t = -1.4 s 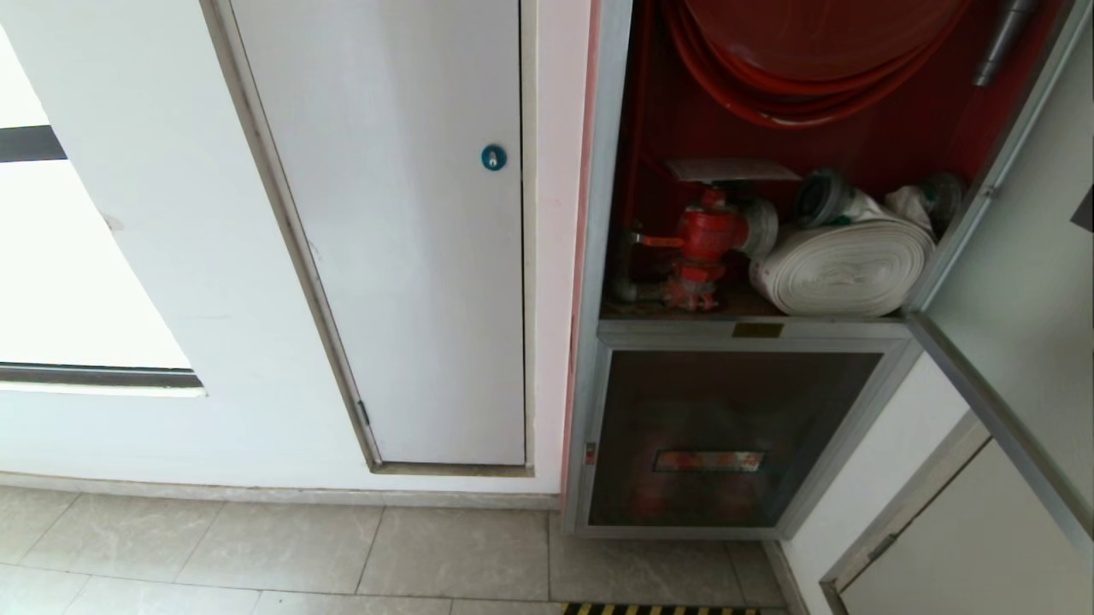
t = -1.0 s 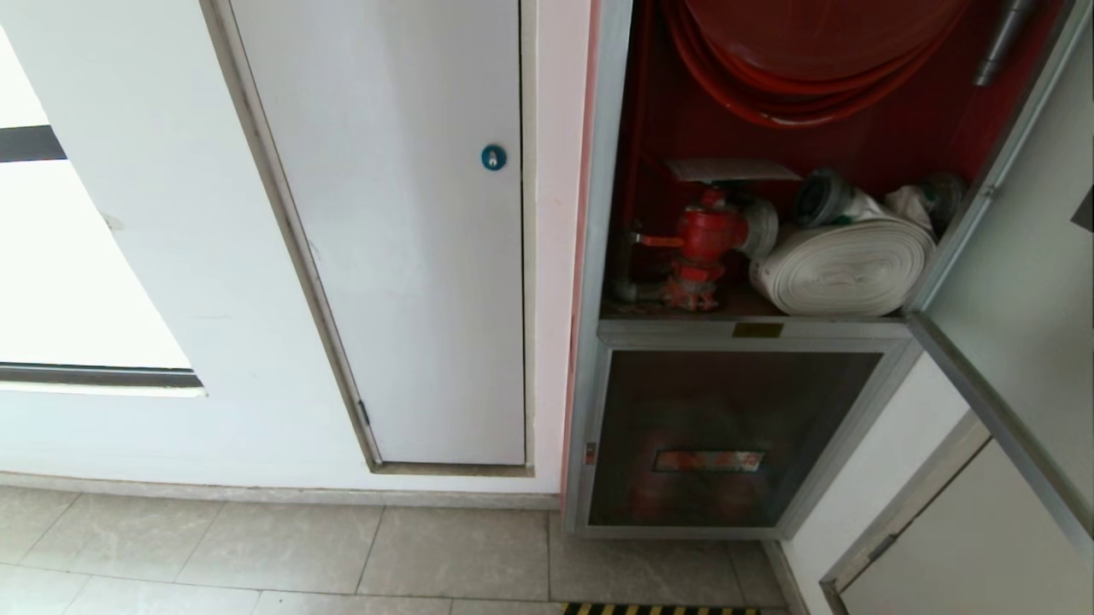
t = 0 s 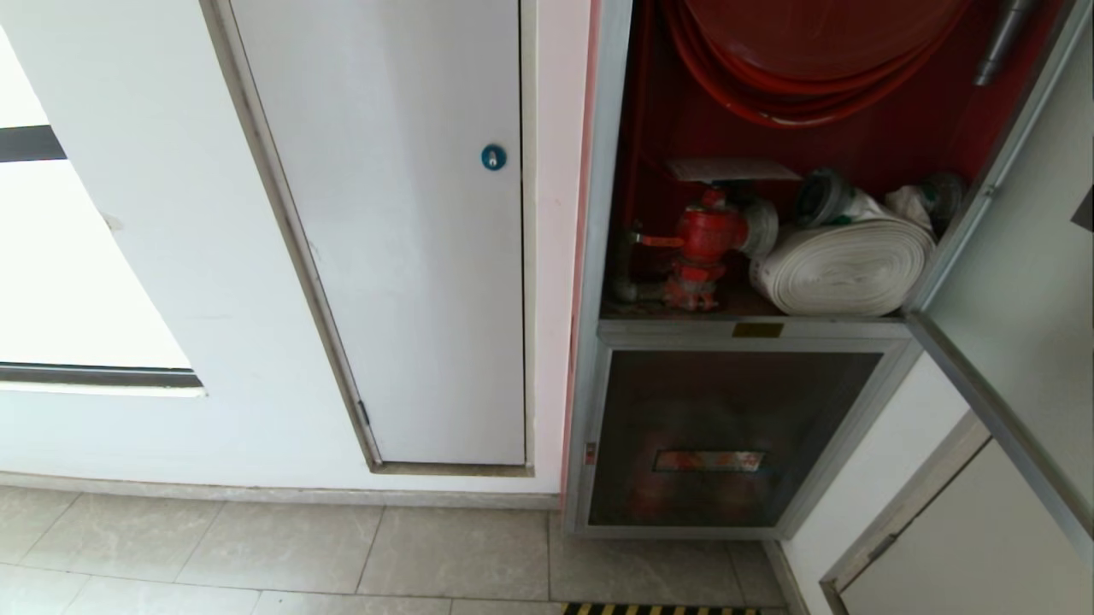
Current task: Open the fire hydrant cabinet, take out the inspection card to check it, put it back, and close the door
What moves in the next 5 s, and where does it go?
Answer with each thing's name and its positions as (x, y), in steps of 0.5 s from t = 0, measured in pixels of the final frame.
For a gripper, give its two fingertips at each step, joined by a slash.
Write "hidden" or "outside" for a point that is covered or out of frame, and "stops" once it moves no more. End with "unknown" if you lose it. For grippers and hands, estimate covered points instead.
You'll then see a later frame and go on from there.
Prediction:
frosted glass cabinet door: (1029, 290) (1029, 290) (1029, 290) (1028, 293) (1028, 296) (1027, 299) (1027, 301) (1027, 301) (1027, 302) (1026, 308) (1024, 317)

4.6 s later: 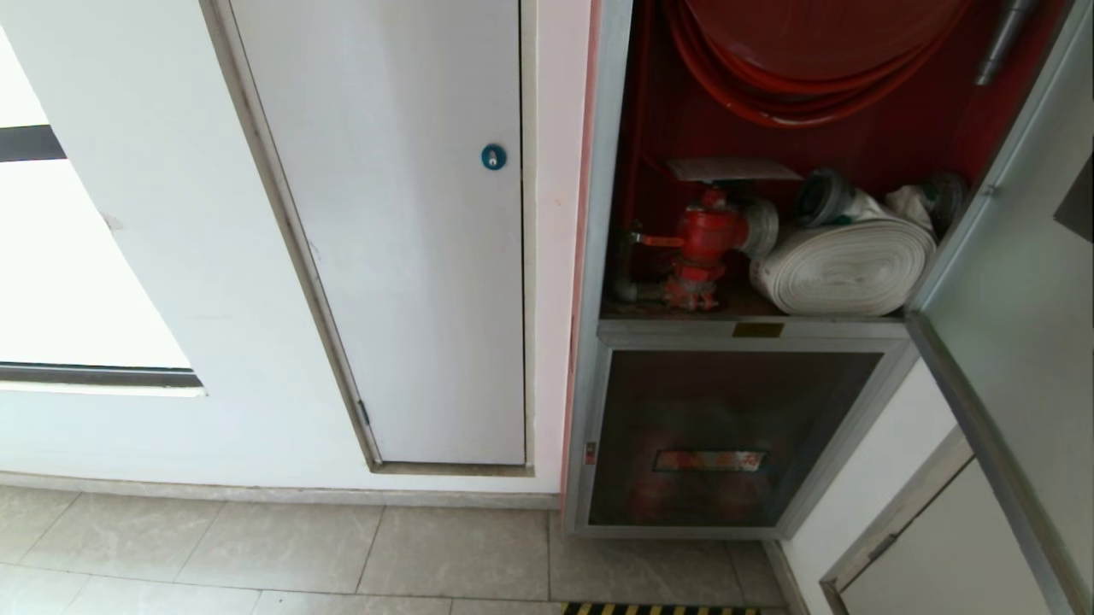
frosted glass cabinet door: (1026, 309) (1024, 318) (1020, 321) (1014, 312) (999, 284) (951, 244) (899, 202) (846, 160) (836, 156) stops
black robot gripper: outside outside outside outside outside outside outside (819, 155)/(822, 150) (812, 165)/(815, 160) (804, 175)/(807, 170) (887, 202)/(891, 195)

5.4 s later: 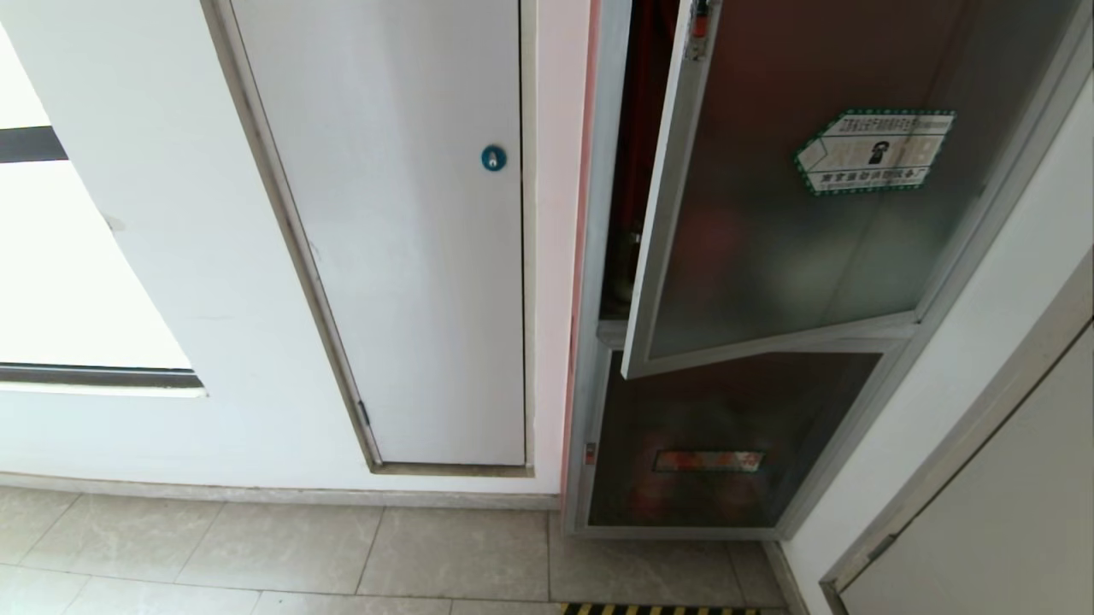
frosted glass cabinet door: (827, 154) (827, 154) (827, 154) (827, 154) (828, 155) (838, 168) (877, 207) (915, 247) (955, 288) stops

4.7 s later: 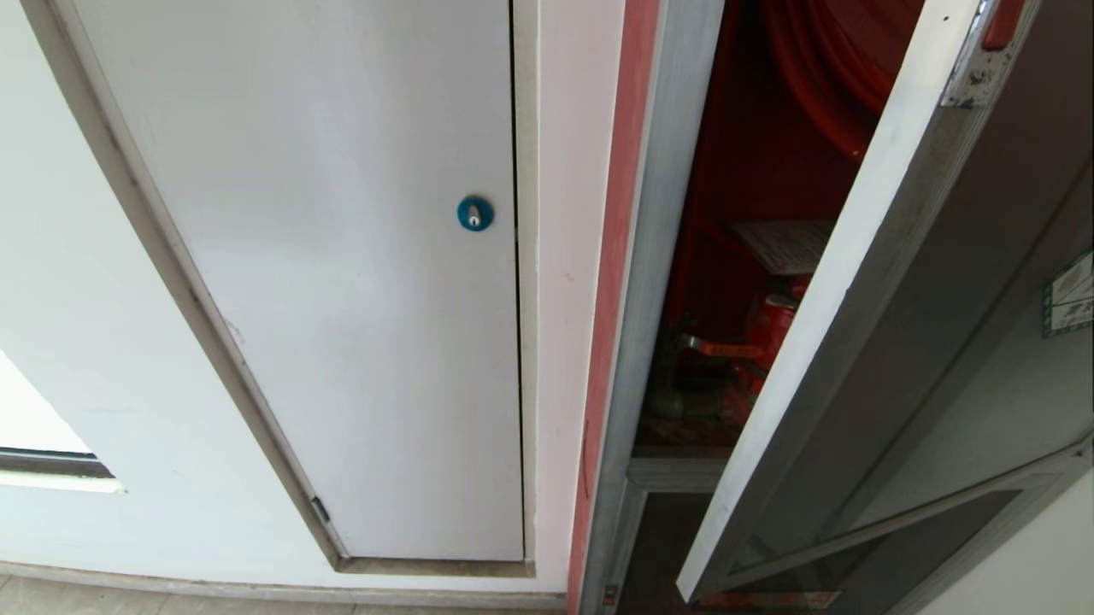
frosted glass cabinet door: (959, 290) (959, 290) (959, 290) (959, 290) (959, 290) (952, 284) (941, 274) (920, 253) (905, 236) (896, 223) (891, 217)
black robot gripper: outside outside outside outside (1000, 357)/(1005, 347) (935, 316)/(939, 306) (851, 262)/(854, 254) (792, 232)/(796, 224) (748, 205)/(751, 198) (722, 185)/(726, 179) (704, 175)/(707, 168)

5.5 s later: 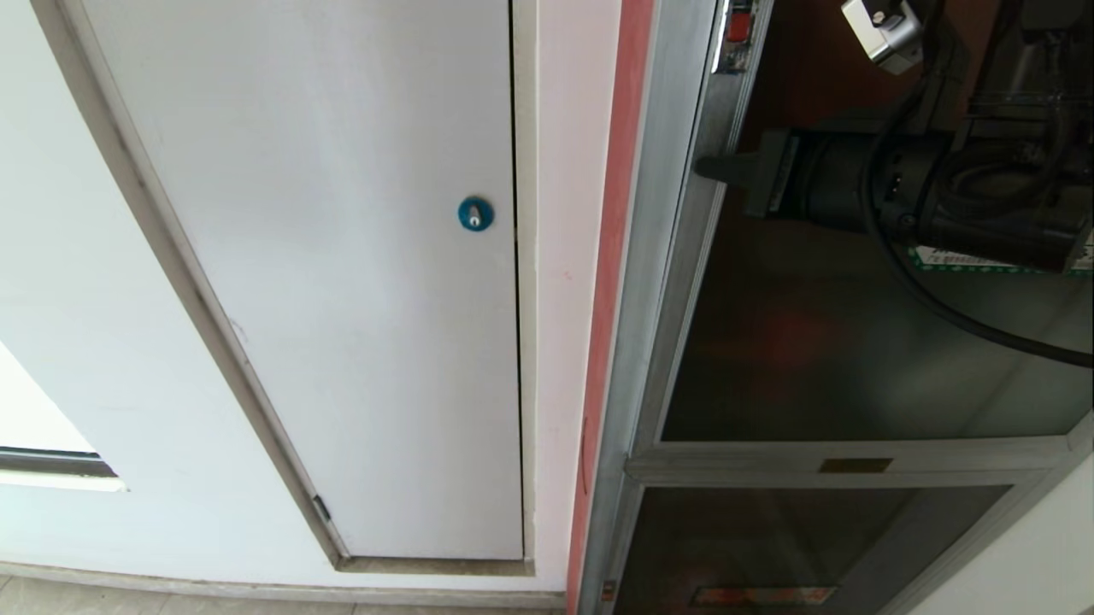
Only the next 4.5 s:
black robot gripper: (694, 169)/(697, 162) (689, 161)/(693, 154) (704, 149)/(707, 142) (724, 119)/(728, 112) (754, 50)/(757, 41) outside outside outside outside outside

